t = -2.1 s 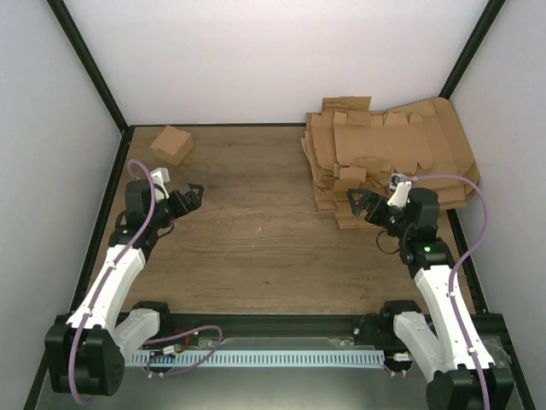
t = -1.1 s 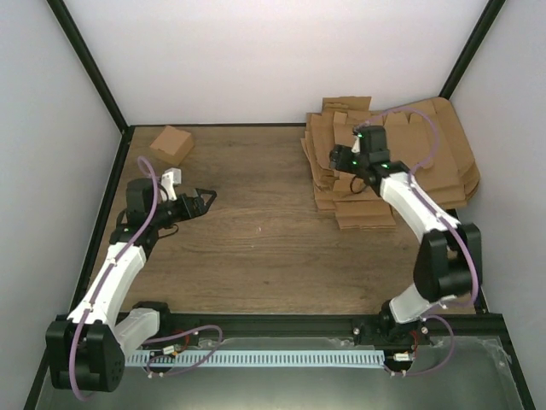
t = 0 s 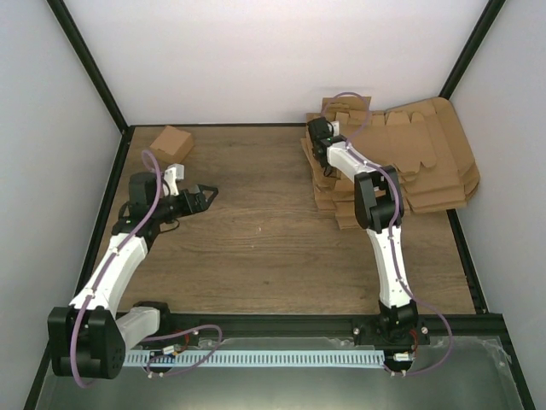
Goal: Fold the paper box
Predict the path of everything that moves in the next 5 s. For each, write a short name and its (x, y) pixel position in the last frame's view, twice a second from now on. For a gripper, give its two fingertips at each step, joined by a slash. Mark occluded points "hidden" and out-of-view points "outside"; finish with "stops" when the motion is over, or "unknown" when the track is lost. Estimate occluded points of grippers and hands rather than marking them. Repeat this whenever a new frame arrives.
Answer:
flat brown cardboard box blank: (386, 144) (395, 129) (359, 131) (266, 213) (264, 214) (264, 214) (263, 214) (263, 216) (264, 220) (272, 225) (280, 226)
robot's left gripper: (197, 195)/(218, 190) (197, 194)/(217, 189) (191, 188)/(213, 182) (176, 203)/(201, 191) (194, 231)/(214, 216) (205, 239)/(222, 225) (212, 235)/(226, 224) (218, 230)/(224, 226) (217, 225)/(217, 225) (229, 223)/(230, 223) (238, 221)/(238, 221)
robot's right gripper: (340, 153)/(349, 151) (362, 124)/(363, 124) (313, 124)/(314, 124) (246, 226)/(266, 216) (250, 201)/(274, 193) (285, 185)/(311, 185) (295, 190)/(320, 192) (296, 191)/(312, 192) (297, 198)/(310, 198) (303, 203)/(328, 202) (313, 208)/(338, 203)

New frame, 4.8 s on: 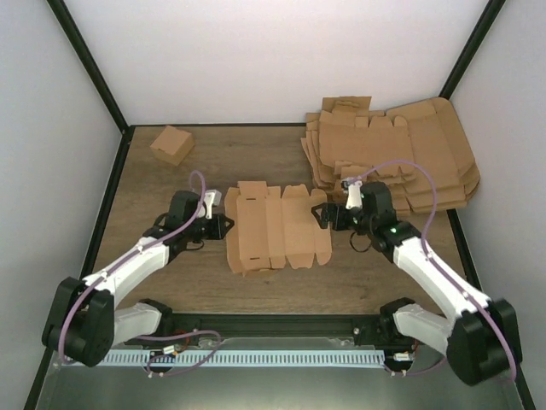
flat brown cardboard box blank: (276, 226) (286, 226) (295, 225) (297, 221) (297, 220) (300, 222) (304, 225) (306, 224) (307, 222) (308, 219) (309, 215)
robot's left gripper: (233, 223)/(233, 223) (243, 221)/(243, 222) (255, 223)/(256, 223) (253, 217)/(254, 217) (257, 217)/(257, 217) (262, 214)/(263, 214) (261, 222)/(261, 222) (267, 214)/(267, 214) (272, 210)/(273, 210) (262, 222)/(262, 222) (265, 226)/(266, 226)
robot's right gripper: (313, 209)/(338, 208) (301, 217)/(320, 210) (292, 196)/(311, 187) (296, 222)/(312, 215) (283, 261)/(295, 257) (277, 265)/(283, 263) (281, 264)/(288, 263) (281, 268)/(287, 267) (283, 267)/(290, 265) (284, 265)/(292, 263) (288, 255)/(302, 253)

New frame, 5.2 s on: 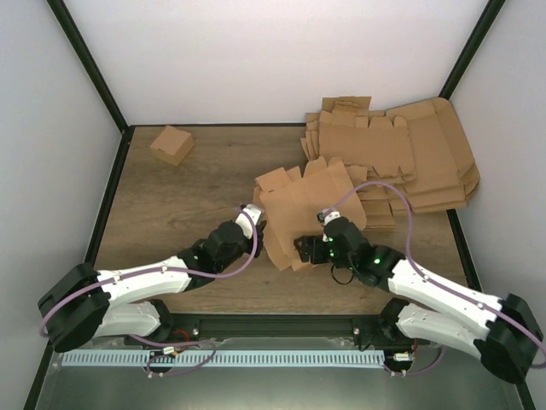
flat brown cardboard box blank: (310, 214) (303, 229) (300, 228) (297, 228) (294, 229) (289, 229) (284, 230) (283, 233) (284, 233) (281, 227) (280, 222)
robot's left gripper: (264, 222)/(265, 222) (259, 223)/(260, 223) (254, 222)/(255, 222) (253, 224)/(253, 224) (253, 222)/(254, 223) (252, 214)/(253, 214) (252, 213)/(252, 213) (249, 220)/(250, 220) (250, 223)/(250, 223) (252, 215)/(253, 215) (255, 207)/(256, 208)
robot's right gripper: (295, 241)/(319, 239) (305, 234)/(334, 235) (322, 216)/(353, 221) (330, 222)/(356, 229) (320, 223)/(324, 222) (313, 222)/(316, 221) (307, 225)/(309, 224) (301, 240)/(303, 239) (301, 249)/(309, 248) (293, 248)/(297, 246) (288, 246)/(291, 243)

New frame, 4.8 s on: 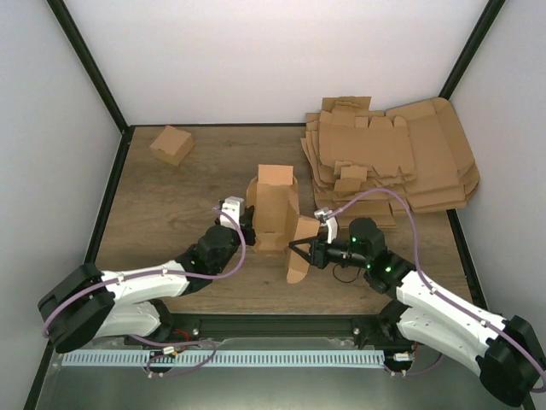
flat brown cardboard box blank: (280, 221) (281, 223) (283, 222) (289, 220) (294, 219) (296, 220) (294, 220) (296, 219) (299, 217) (298, 218) (283, 238)
robot's right gripper: (290, 245)/(293, 242) (287, 250)/(290, 247) (294, 247)/(298, 245) (303, 256)/(309, 255) (313, 252)/(329, 252) (312, 246)/(340, 248) (313, 223)/(336, 224) (298, 223)/(314, 214) (281, 257)/(296, 247) (289, 217)/(307, 211) (322, 194)/(346, 195)

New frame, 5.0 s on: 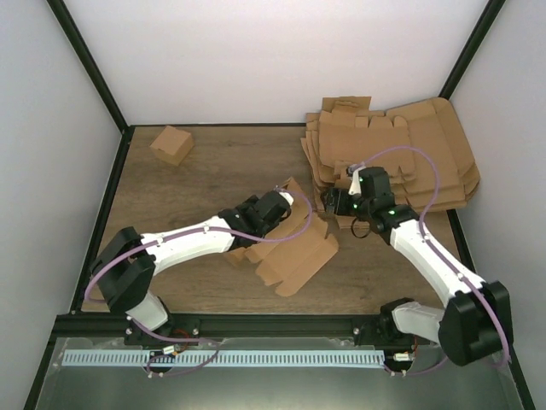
flat brown cardboard box blank: (282, 239) (270, 240) (267, 240) (265, 240) (264, 240) (263, 239) (263, 239) (263, 238) (263, 239) (261, 238) (256, 234)
robot's left gripper: (261, 204)/(262, 205) (256, 203)/(256, 204) (258, 210)/(259, 211) (258, 211)/(259, 212) (257, 209)/(258, 210) (254, 206)/(254, 207) (249, 203)/(250, 204) (253, 206)/(254, 207) stops
robot's right gripper: (322, 195)/(346, 197) (304, 227)/(321, 227) (287, 226)/(306, 220) (284, 216)/(299, 212) (276, 204)/(289, 200) (283, 198)/(285, 197) (291, 200)/(292, 200) (297, 204)/(308, 201) (297, 220)/(309, 217) (313, 224)/(319, 224) (304, 224)/(305, 224)

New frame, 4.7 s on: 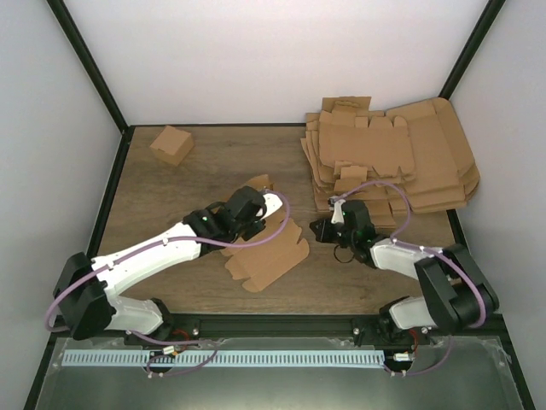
flat brown cardboard box blank: (258, 235) (253, 234) (251, 233) (251, 233) (251, 233) (251, 234) (261, 228) (269, 222) (269, 223) (266, 224) (265, 228)
robot's left gripper: (255, 207)/(256, 209) (242, 196)/(254, 207) (211, 168)/(240, 177) (212, 178)/(238, 185) (214, 191)/(234, 195) (221, 196)/(234, 199) (226, 197)/(233, 199) (233, 192)/(234, 192) (236, 191)/(237, 192) (239, 189)/(239, 190) (250, 195)/(250, 195)
robot's right gripper: (311, 224)/(312, 224) (299, 210)/(301, 210) (268, 201)/(290, 194) (268, 201)/(287, 193) (270, 198)/(283, 192) (270, 202)/(282, 195) (269, 202)/(281, 196) (270, 199)/(282, 192) (278, 214)/(292, 210) (294, 207)/(306, 206) (299, 211)/(303, 211)

